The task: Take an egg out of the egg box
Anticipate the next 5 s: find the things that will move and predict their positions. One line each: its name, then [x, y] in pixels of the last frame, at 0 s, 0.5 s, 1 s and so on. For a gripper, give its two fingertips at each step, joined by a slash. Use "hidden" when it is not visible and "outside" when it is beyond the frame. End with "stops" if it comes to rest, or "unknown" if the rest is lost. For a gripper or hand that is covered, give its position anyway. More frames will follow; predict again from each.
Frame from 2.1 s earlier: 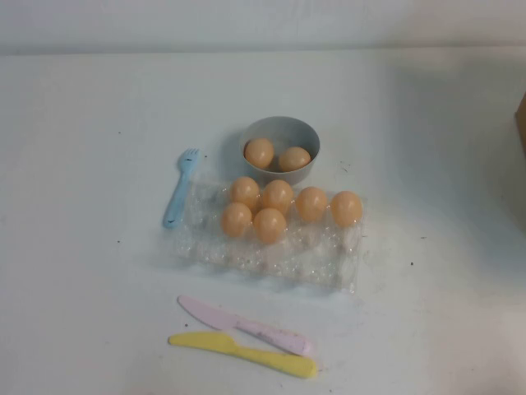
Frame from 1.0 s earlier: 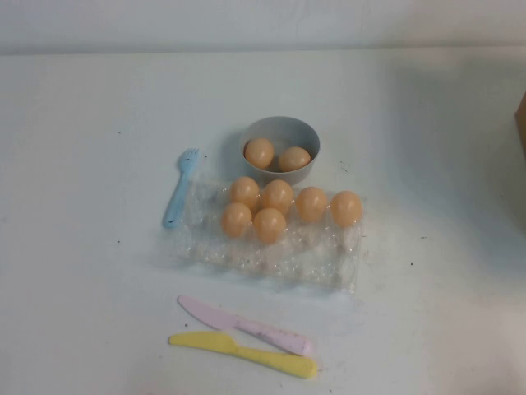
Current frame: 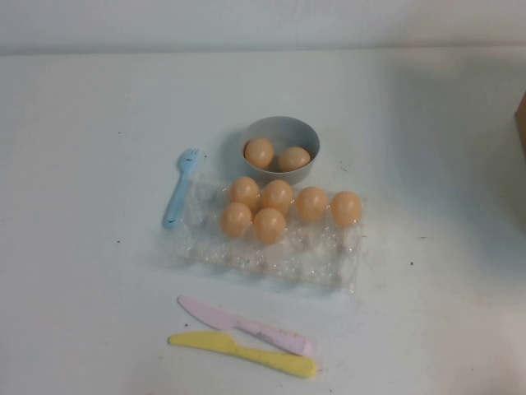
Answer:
robot's left gripper: outside outside outside outside outside [29, 268]/[29, 268] [111, 147]/[112, 147] [200, 176]/[204, 183] [227, 186]/[228, 216] [239, 198]/[235, 227] [237, 200]/[230, 228]

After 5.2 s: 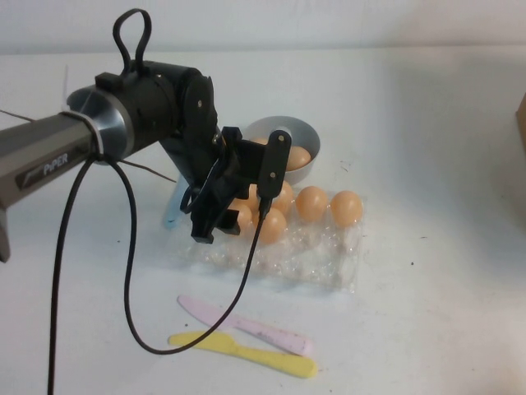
brown egg: [237, 219] [239, 219] [241, 220] [242, 221] [243, 181] [254, 130] [287, 121] [289, 130] [284, 137] stops
robot's left gripper: [239, 200]/[232, 228] [243, 200]/[236, 228] [246, 208]/[239, 235] [246, 210]/[240, 233] [240, 193]/[235, 218] [251, 112]/[254, 140] [284, 111]/[295, 133] [284, 114]/[296, 138] [265, 101]/[268, 108] [190, 136]/[190, 136] [123, 195]/[124, 196]

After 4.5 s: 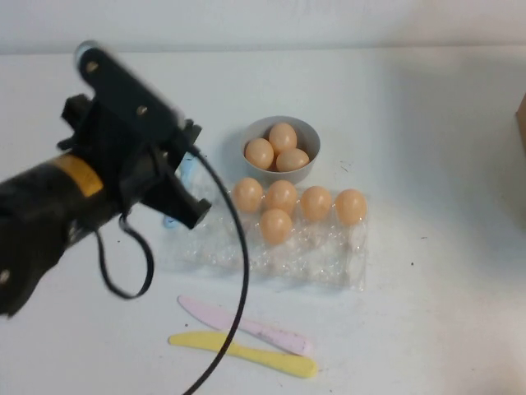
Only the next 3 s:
robot's left gripper: [190, 136]/[190, 136] [123, 195]/[124, 196] [112, 197]/[113, 197] [92, 236]/[92, 236] outside outside outside

